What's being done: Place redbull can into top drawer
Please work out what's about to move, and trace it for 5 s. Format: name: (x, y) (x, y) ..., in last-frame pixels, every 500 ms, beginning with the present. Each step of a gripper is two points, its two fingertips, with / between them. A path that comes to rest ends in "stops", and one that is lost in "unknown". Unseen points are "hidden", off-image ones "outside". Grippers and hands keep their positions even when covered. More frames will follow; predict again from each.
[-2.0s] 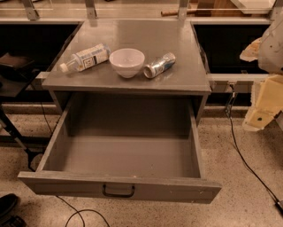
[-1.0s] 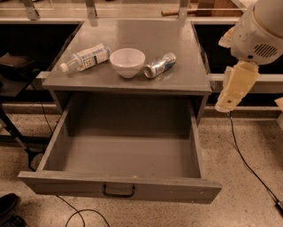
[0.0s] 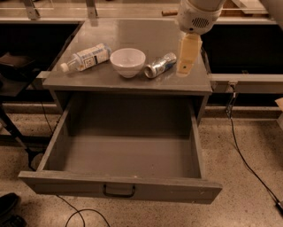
robot gripper: (182, 74)/(178, 24) (183, 69)/(179, 26) (182, 70)/(179, 28) (181, 72)/(180, 32) (177, 76)/(178, 36) (171, 79)/(172, 39) (167, 77)/(173, 39) (166, 73)/(178, 38) (164, 70)/(180, 38) (161, 70)/(180, 40) (158, 69)/(179, 42)

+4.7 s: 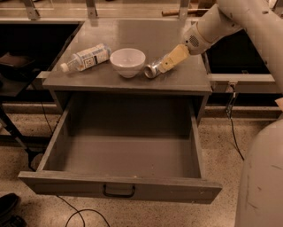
silver and blue Red Bull can: (160, 66) (160, 66) (160, 66) (160, 66) (160, 66) (160, 66) (158, 66) (157, 67) (157, 67) (170, 68) (183, 69)
robot gripper: (160, 70)/(180, 41) (157, 69)/(178, 43) (154, 69)/(175, 45) (150, 69)/(172, 47) (147, 71)/(169, 48) (144, 70)/(166, 49) (143, 71)/(164, 51) (143, 72)/(164, 54) (143, 72)/(165, 56) (156, 73)/(179, 56) (168, 74)/(192, 56)

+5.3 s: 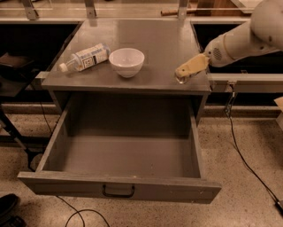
silver and blue Red Bull can: (191, 70) (197, 76) (196, 83) (195, 84) (192, 91) (186, 104) (178, 122) (164, 137) (155, 146) stops
robot gripper: (177, 74)/(201, 56) (186, 85)/(204, 60) (187, 97)/(202, 63) (188, 98)/(200, 63) (186, 106)/(195, 70) (181, 121)/(187, 82) (173, 142)/(179, 98) (159, 157)/(166, 115) (149, 165)/(157, 126) (147, 164)/(157, 128) (147, 163)/(157, 128)

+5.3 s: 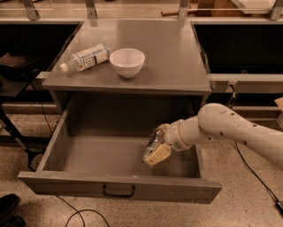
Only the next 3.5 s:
silver and blue Red Bull can: (153, 147) (156, 150) (162, 154) (167, 157) stops
robot gripper: (147, 162)/(157, 128) (145, 157)/(162, 120) (144, 155)/(164, 115) (148, 151)/(168, 112) (159, 145)/(178, 106) (174, 147)/(195, 104) (193, 147)/(216, 100) (208, 147)/(232, 98)

